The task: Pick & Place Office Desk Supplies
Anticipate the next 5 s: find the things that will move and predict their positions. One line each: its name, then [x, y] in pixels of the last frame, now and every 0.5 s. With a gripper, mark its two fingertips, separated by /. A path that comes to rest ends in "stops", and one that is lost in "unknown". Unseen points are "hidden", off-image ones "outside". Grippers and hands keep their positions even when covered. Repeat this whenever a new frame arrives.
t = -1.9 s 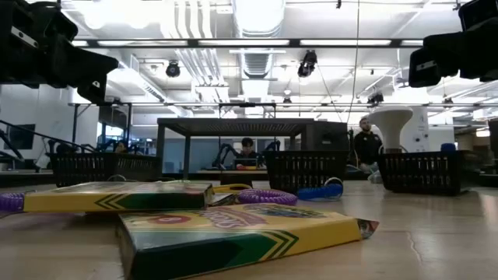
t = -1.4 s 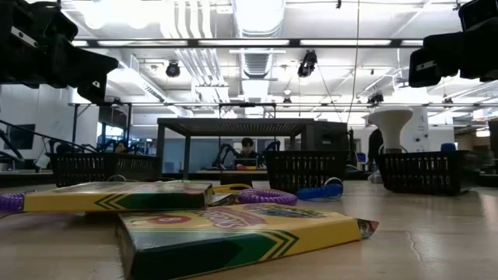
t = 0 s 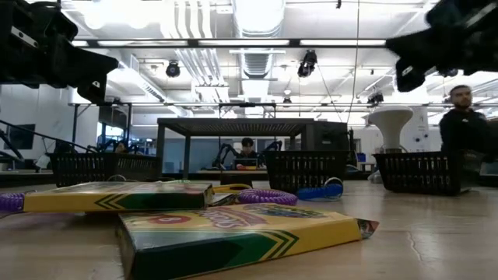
black slotted plastic basket: [306, 172] [306, 172] [306, 172] [306, 172] [306, 172] [303, 161] [297, 141] [288, 121] [279, 100] [281, 105] [282, 107]
robot's right gripper: [383, 47]/[383, 47] [305, 77]/[303, 80] [290, 106]/[287, 115] [321, 146]/[317, 147] [330, 179]/[325, 176] [318, 172]/[318, 172] [294, 74]/[294, 74] [278, 58]/[278, 58] [284, 96]/[284, 96] [287, 106]/[287, 106] [291, 63]/[292, 66]

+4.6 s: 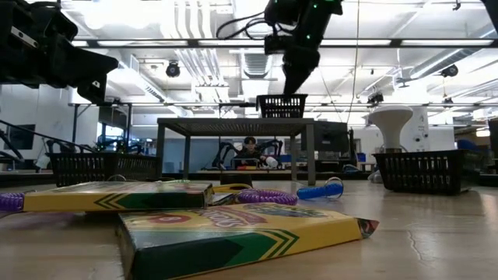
black slotted plastic basket: [426, 172] [426, 172] [426, 172] [423, 160] [423, 165] [422, 167] [384, 77] [245, 38] [221, 60] [231, 92] [232, 103]
robot's right gripper: [285, 101]/[284, 101] [305, 56]/[306, 59] [404, 86]/[405, 89] [411, 148]/[413, 151] [426, 192]/[426, 188] [423, 181]/[423, 180] [396, 78]/[396, 78] outside [219, 84]/[219, 84] [230, 97]/[230, 97] [235, 96]/[237, 95]

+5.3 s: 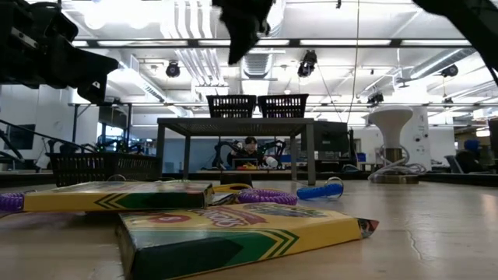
robot's left gripper: [117, 67]/[116, 66] [118, 67]/[116, 66] [117, 67]/[116, 66] [118, 67]/[116, 66] [118, 65]/[116, 63] [120, 69]/[119, 67] [134, 64]/[134, 63] [136, 84]/[136, 84] [102, 122]/[88, 125] [92, 136]/[72, 141] [111, 140]/[98, 144]
robot's right gripper: [232, 63]/[235, 62] [238, 29]/[237, 30] [331, 86]/[328, 87] [359, 72]/[354, 76] [346, 80]/[342, 83] [328, 86]/[326, 87] [328, 101]/[326, 103] [308, 118]/[307, 120] [260, 128]/[260, 128] [259, 121]/[259, 121] [261, 119]/[261, 119]

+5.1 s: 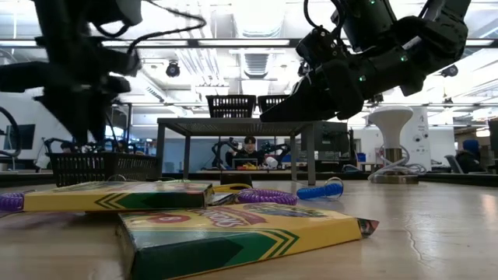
black slotted plastic basket: [104, 171] [104, 171] [93, 169] [97, 96] [166, 74] [175, 107] stops
robot's left gripper: [99, 141]/[85, 145] [98, 159]/[84, 163] [75, 163]/[74, 164] [95, 73]/[94, 73] [166, 65]/[166, 65] [178, 106]/[177, 106] [182, 94]/[180, 95] [190, 87]/[188, 90] [192, 62]/[189, 64] [135, 75]/[136, 76] [136, 107]/[136, 107]
robot's right gripper: [261, 119]/[261, 119] [261, 118]/[260, 118] [261, 118]/[260, 118] [269, 128]/[268, 128] [272, 130]/[271, 130] stops

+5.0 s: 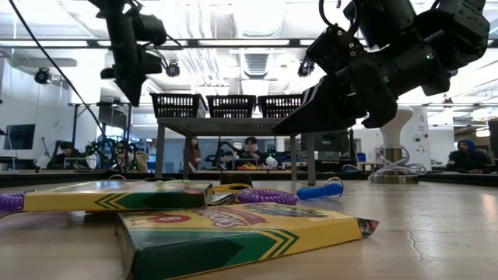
blue coil keychain: [321, 191] [321, 191] [321, 191] [321, 191] [321, 191] [313, 171] [294, 121] [275, 71] [264, 41] hidden hidden
robot's left gripper: [136, 107]/[136, 107] [165, 102]/[165, 102] [154, 87]/[154, 87] [155, 35]/[155, 34] [103, 35]/[103, 35] [100, 60]/[100, 60] [102, 65]/[101, 65] [102, 66]/[101, 66] [105, 77]/[104, 77] [105, 82]/[104, 82] [105, 82]/[104, 82]
robot's right gripper: [274, 132]/[273, 132] [274, 132]/[273, 132] [274, 132]/[273, 132] [277, 135]/[277, 136] [327, 132]/[324, 141] [309, 188]/[302, 181] [338, 201]/[333, 195] [285, 134]/[285, 134] [268, 69]/[269, 70] [275, 103]/[277, 103] [274, 93]/[282, 97]

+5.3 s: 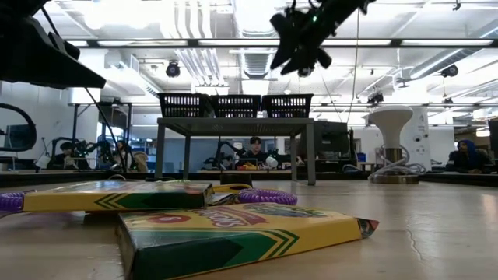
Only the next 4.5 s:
black binder clip: [162, 185] [162, 185] [162, 185] [162, 185] [162, 185] [162, 185] [165, 180] [185, 144] [222, 79] [233, 79]
robot's left gripper: [105, 82]/[104, 82] [105, 82]/[104, 82] [121, 72]/[121, 71] [145, 113]/[139, 113] [159, 145]/[149, 153] [163, 176]/[157, 180] [163, 179]/[160, 180] [199, 115]/[199, 115] [248, 26]/[248, 26] [238, 68]/[239, 68]
robot's right gripper: [272, 68]/[281, 73] [276, 17]/[279, 23] [329, 72]/[326, 78] [319, 154]/[319, 153] [306, 151]/[306, 149] stops

